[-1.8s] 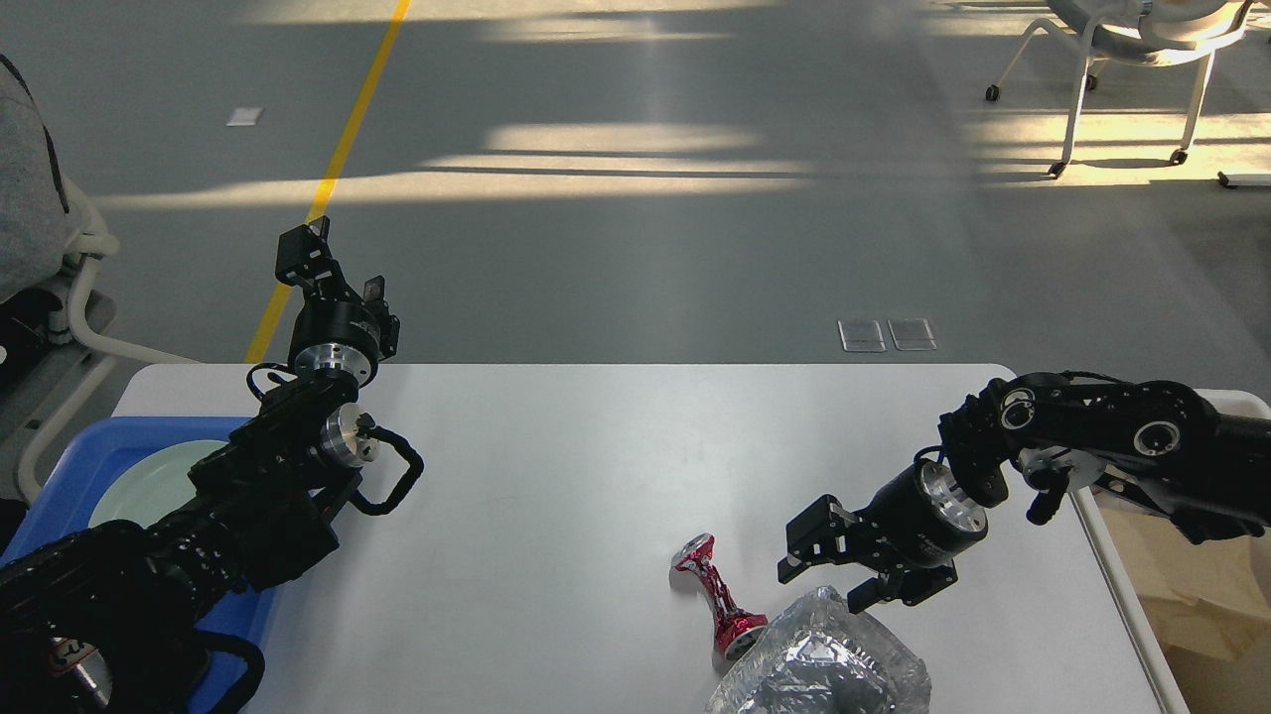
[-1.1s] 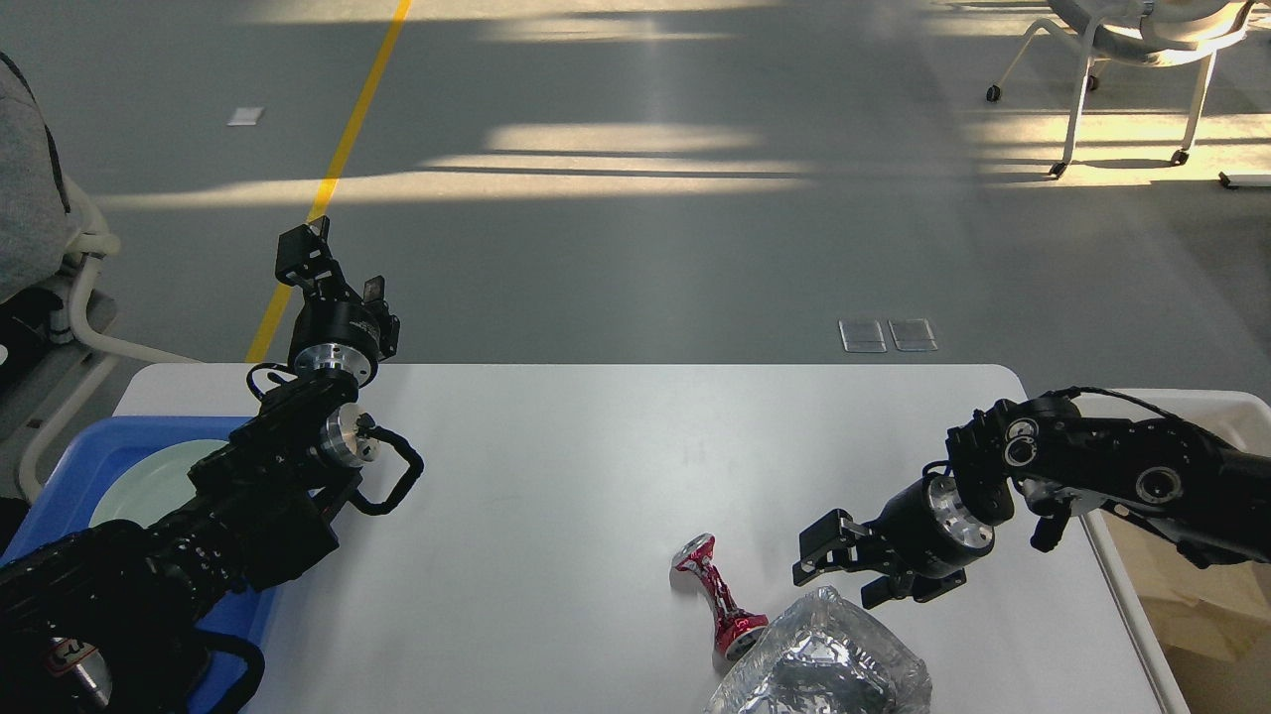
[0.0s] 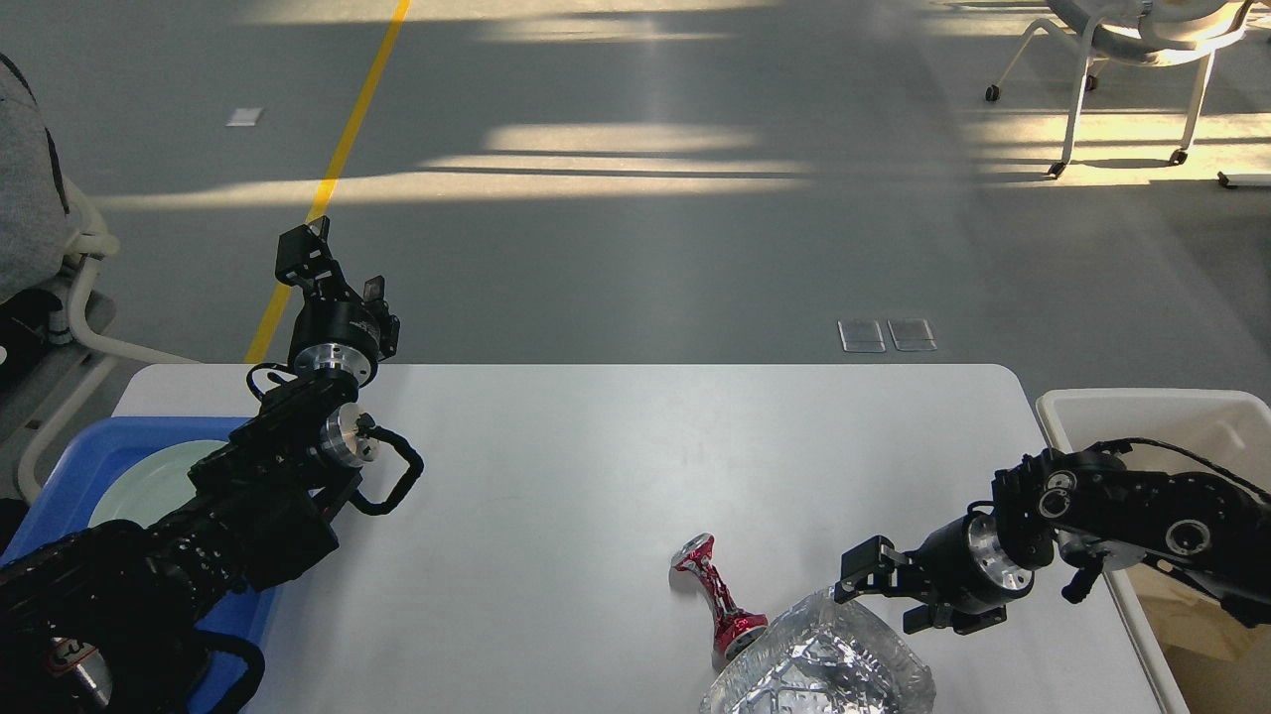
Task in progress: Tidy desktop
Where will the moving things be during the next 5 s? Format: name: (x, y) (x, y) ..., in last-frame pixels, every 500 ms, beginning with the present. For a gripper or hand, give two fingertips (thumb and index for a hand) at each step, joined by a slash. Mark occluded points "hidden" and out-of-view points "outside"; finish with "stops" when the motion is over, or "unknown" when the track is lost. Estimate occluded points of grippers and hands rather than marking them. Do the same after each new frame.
aluminum foil tray: (818, 676) (818, 676) (791, 678) (756, 621) (745, 605) (779, 365) (868, 172) (1050, 149) (1191, 341) (1213, 447) (1172, 527)
crushed red can: (717, 597) (717, 597) (714, 588) (686, 486) (674, 426) stops
robot's right gripper: (835, 601)/(898, 627) (844, 624)/(907, 652) (845, 656)/(876, 669) (846, 677)/(846, 677) (841, 661)/(841, 661) (881, 404)/(881, 404) (979, 151)/(979, 151) (1183, 197)/(1183, 197) outside outside outside

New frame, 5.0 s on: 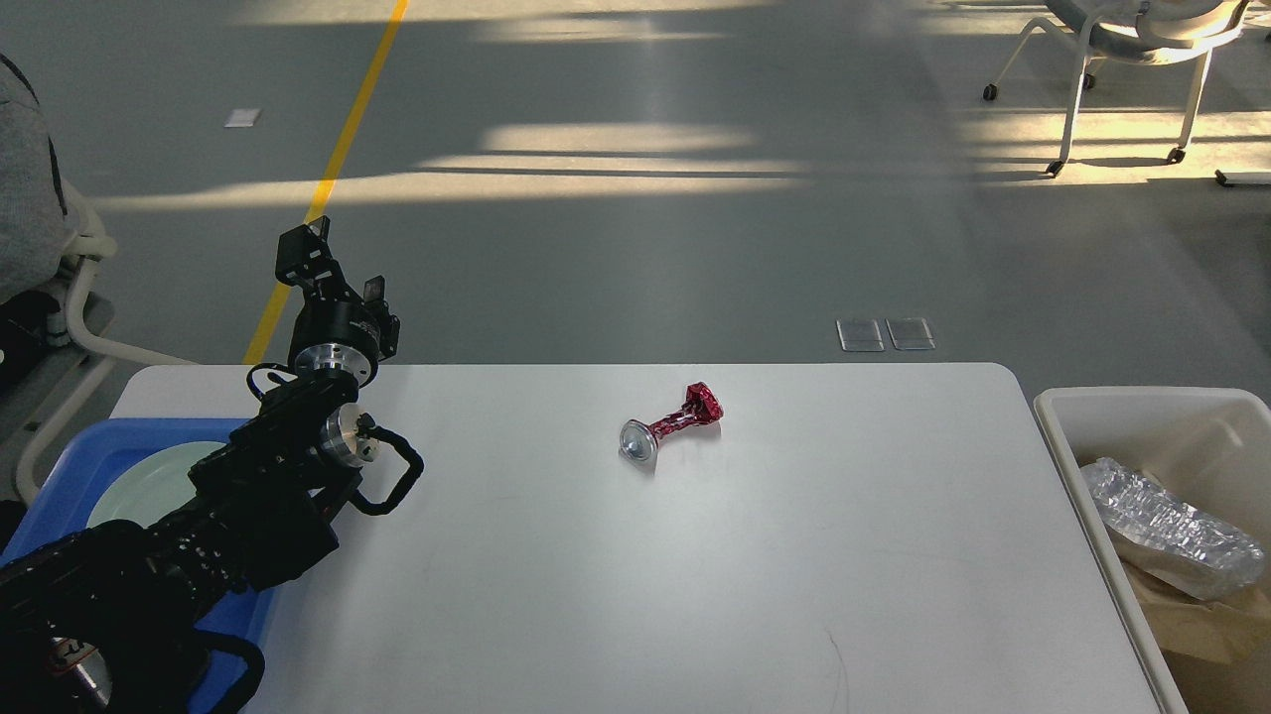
robot's right gripper: outside (1061, 52)/(1129, 125) outside outside/(1004, 16) (667, 202)/(744, 254) (561, 280)/(631, 326) (585, 302)/(658, 329) (610, 345)/(680, 369) (585, 375)/(649, 401) (624, 398)/(684, 425) (624, 405)/(673, 450)

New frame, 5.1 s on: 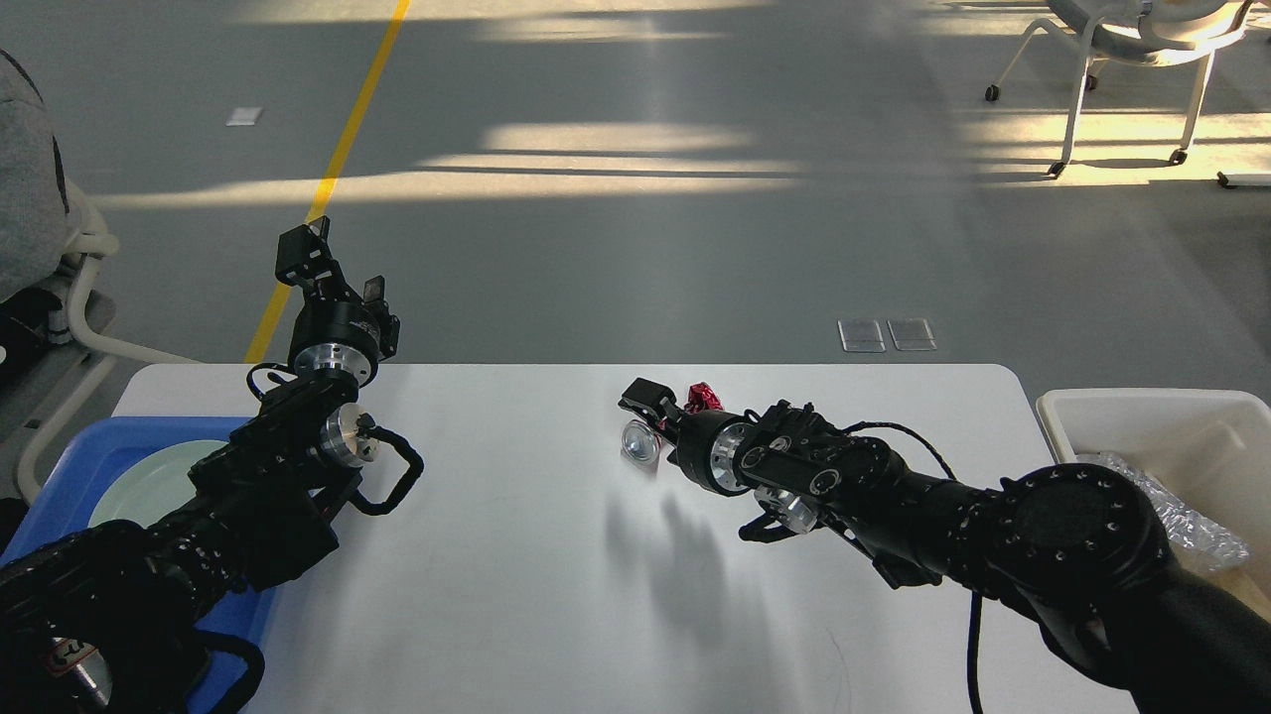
crushed red can: (673, 424) (673, 424) (673, 424) (673, 424) (673, 424) (673, 424) (681, 432) (705, 455) (725, 474) stops
hand on the left: outside outside outside outside outside (67, 329)/(59, 344) (153, 298)/(145, 314) (200, 295)/(192, 308) (240, 290)/(233, 302) (252, 284)/(246, 296) (231, 274)/(221, 288)
hand on the right: outside outside outside outside (52, 391)/(67, 399) (293, 343)/(307, 348) (431, 356)/(445, 364) (539, 423)/(561, 436) (578, 449)/(601, 467) (270, 278)/(266, 296) (186, 313)/(169, 352)
robot's right gripper: (624, 403)/(671, 451) (618, 400)/(654, 459) (629, 404)/(663, 464) (650, 392)/(677, 455) (641, 406)/(677, 464) (630, 391)/(676, 443) (634, 362)/(676, 416) (642, 378)/(690, 426) (664, 394)/(716, 436) (713, 410)/(773, 439) (678, 464)/(739, 488)

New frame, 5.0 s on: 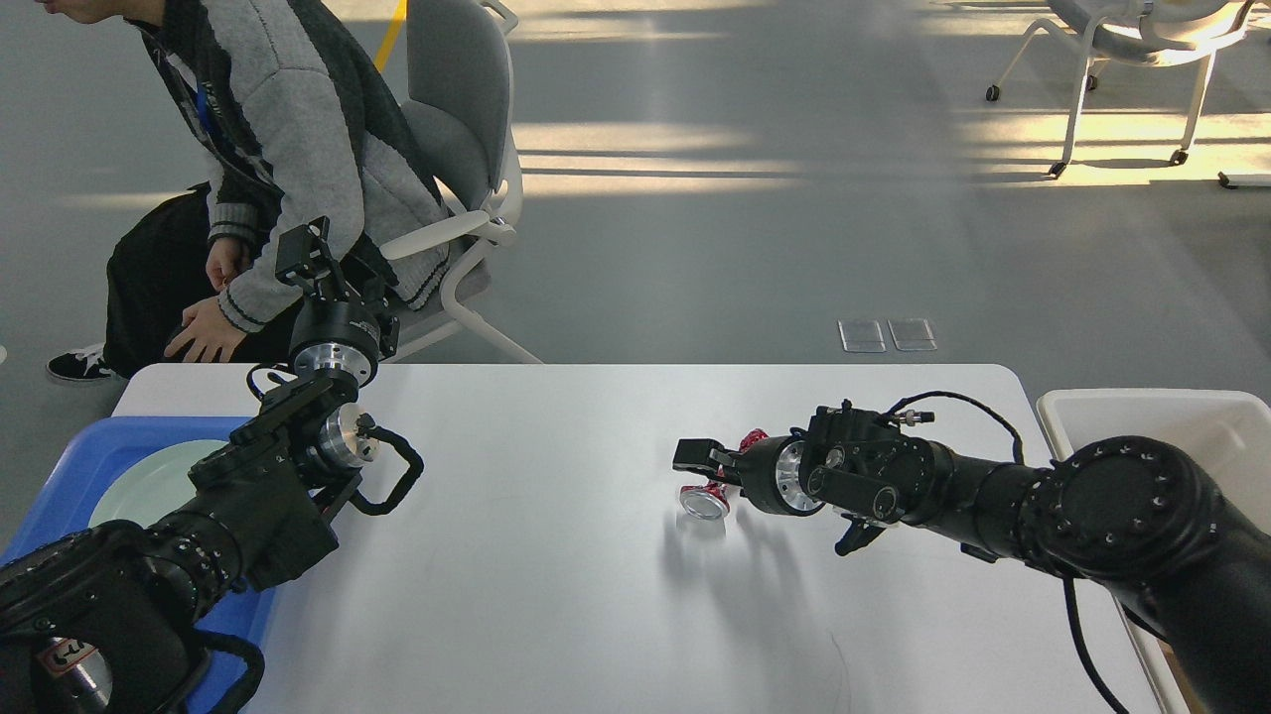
crushed red can: (727, 474) (727, 474) (727, 472) (744, 438) (766, 328) (831, 95) (933, 29) (1069, 112) (1191, 435) (1135, 545) (1110, 498)
hand on the left: (230, 274)/(220, 288) (159, 266)/(145, 278) outside outside outside outside outside outside outside outside outside
hand on the right: (185, 313)/(167, 353) (99, 287)/(85, 321) (5, 290)/(1, 313) outside outside outside outside outside outside outside outside
robot's right gripper: (677, 466)/(738, 489) (673, 485)/(735, 507) (684, 484)/(718, 496) (690, 486)/(713, 494) (712, 344)/(738, 354) (758, 81)/(787, 102) outside (1014, 115)/(1040, 138) (1167, 402)/(1210, 431) (1153, 442)/(1229, 490) (1028, 279)/(1089, 329)

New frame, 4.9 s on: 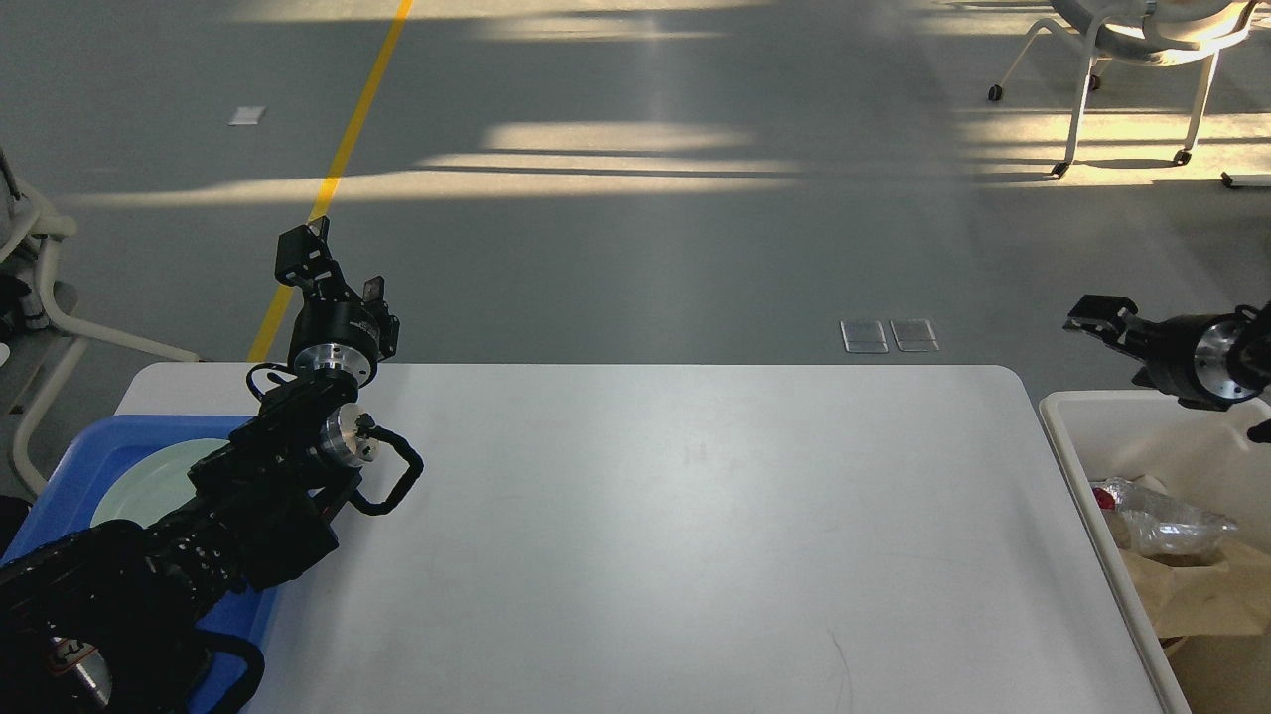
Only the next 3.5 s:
brown paper bag: (1199, 587) (1190, 563) stops
robot's right gripper: (1072, 325)/(1137, 374) (872, 96)/(943, 148) outside outside outside outside/(729, 93) (807, 39)/(758, 120) (814, 79)/(766, 155)

